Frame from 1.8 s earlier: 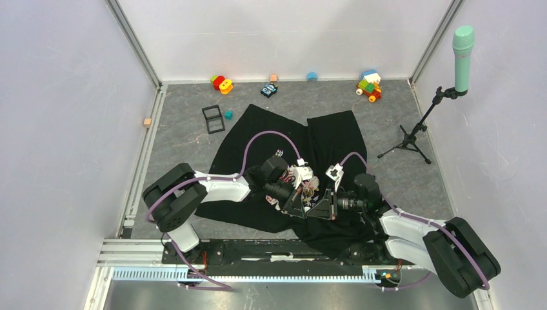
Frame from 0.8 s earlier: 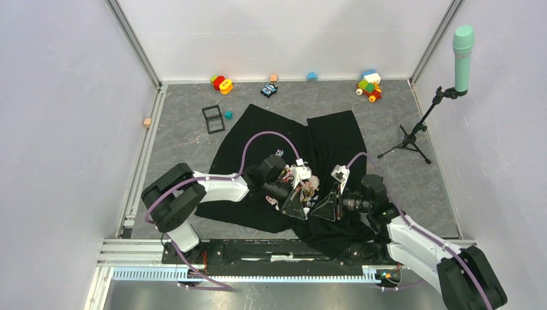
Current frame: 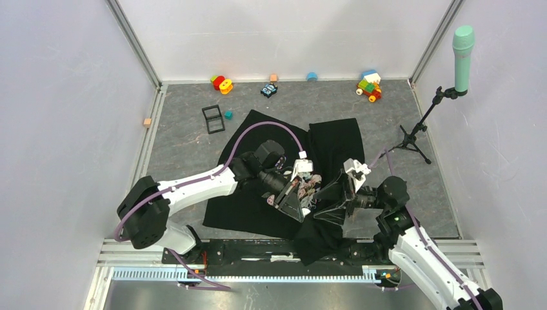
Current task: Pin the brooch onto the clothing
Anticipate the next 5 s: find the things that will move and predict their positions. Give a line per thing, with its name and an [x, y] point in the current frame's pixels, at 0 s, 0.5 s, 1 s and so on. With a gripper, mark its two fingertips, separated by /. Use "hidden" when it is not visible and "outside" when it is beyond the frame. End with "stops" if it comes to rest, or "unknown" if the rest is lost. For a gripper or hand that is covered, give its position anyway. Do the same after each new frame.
round blue brooch: [305, 212] [303, 214] [303, 212] [303, 212] [303, 211] [302, 210] [301, 210] [300, 209] [299, 207] stops
robot's right gripper: [314, 214]/[313, 197] [311, 219]/[308, 201] [305, 221]/[303, 210] [303, 218]/[303, 211] [303, 217]/[302, 211] [301, 215]/[301, 211] [301, 215]/[301, 210] [300, 214]/[300, 211] [299, 210]/[299, 209] [301, 206]/[301, 205] [301, 204]/[302, 204]

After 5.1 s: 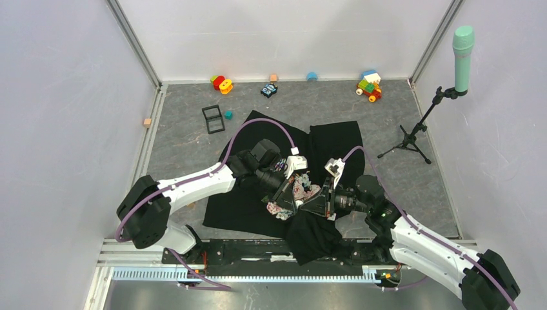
round blue brooch: [298, 203] [299, 209] [299, 211] [299, 212] [299, 212] [299, 212] [297, 213] [294, 214] [292, 214] [293, 210] [294, 207]
robot's left gripper: [297, 212]/[297, 212] [297, 218]/[297, 218] [297, 220]/[297, 220] [297, 219]/[297, 219] [296, 219]/[296, 219] [296, 219]/[296, 219] [296, 220]/[296, 220] [293, 223]/[293, 223] [290, 223]/[290, 223] [292, 218]/[292, 218] [293, 216]/[293, 216]
robot's right gripper: [301, 205]/[302, 204] [304, 211]/[307, 196] [304, 217]/[304, 197] [303, 220]/[302, 202] [299, 220]/[298, 209] [298, 216]/[297, 212] [297, 217]/[297, 215] [293, 218]/[293, 216] [291, 219]/[291, 218] [293, 213]/[294, 212] [295, 210]/[295, 209]

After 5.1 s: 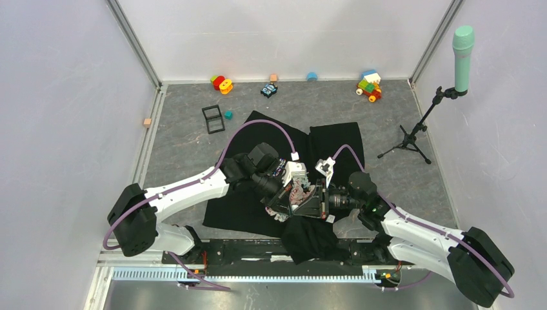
black floral T-shirt: [291, 182] [291, 182] [291, 182] [291, 182] [291, 182] [291, 182] [290, 178] [291, 168] stops
round blue brooch: [294, 207] [296, 203] hidden hidden hidden hidden hidden [309, 186] [317, 180] stops
robot's left gripper: [293, 216]/[293, 216] [294, 211]/[294, 211] [290, 202]/[296, 216] [280, 181]/[293, 191] [254, 190]/[272, 189] [252, 200]/[268, 195] [242, 197]/[257, 188] [233, 199]/[244, 186] [227, 200]/[242, 188] [242, 164]/[261, 157] [249, 124]/[268, 117]
robot's right gripper: [295, 210]/[295, 209] [297, 205]/[297, 205] [304, 197]/[314, 188] [322, 178]/[339, 174] [340, 195]/[356, 194] [346, 193]/[352, 193] [353, 169]/[353, 169] [354, 125]/[354, 125] [355, 116]/[365, 116] [362, 139]/[379, 139] [355, 165]/[368, 165]

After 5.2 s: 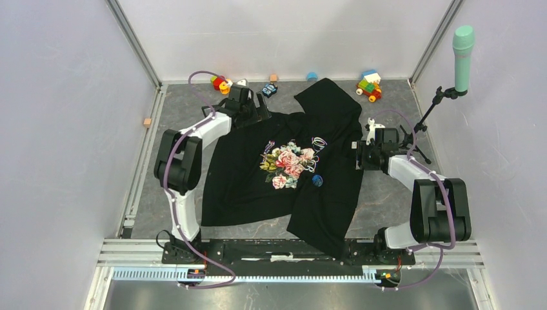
round blue brooch: [317, 180] [322, 182] [331, 184] [335, 183] [335, 183] hidden [334, 185] [326, 195] [323, 200] stops
robot's left gripper: [251, 122]/[270, 115] [244, 126]/[262, 118] [233, 122]/[249, 113] [234, 122]/[250, 113] [255, 115]/[275, 111] [257, 166]/[276, 164] [254, 162]/[272, 160] [243, 163]/[261, 159] [239, 167]/[258, 163] [234, 179]/[252, 173] [229, 184]/[246, 176]
robot's right gripper: [356, 164]/[367, 164] [364, 163]/[364, 163] [387, 172]/[387, 172] [387, 173]/[394, 175] [354, 161]/[366, 161] [311, 208]/[321, 204] [298, 214]/[308, 209] [303, 231]/[303, 231] [297, 232]/[308, 224] [310, 150]/[327, 146] [317, 133]/[330, 131]

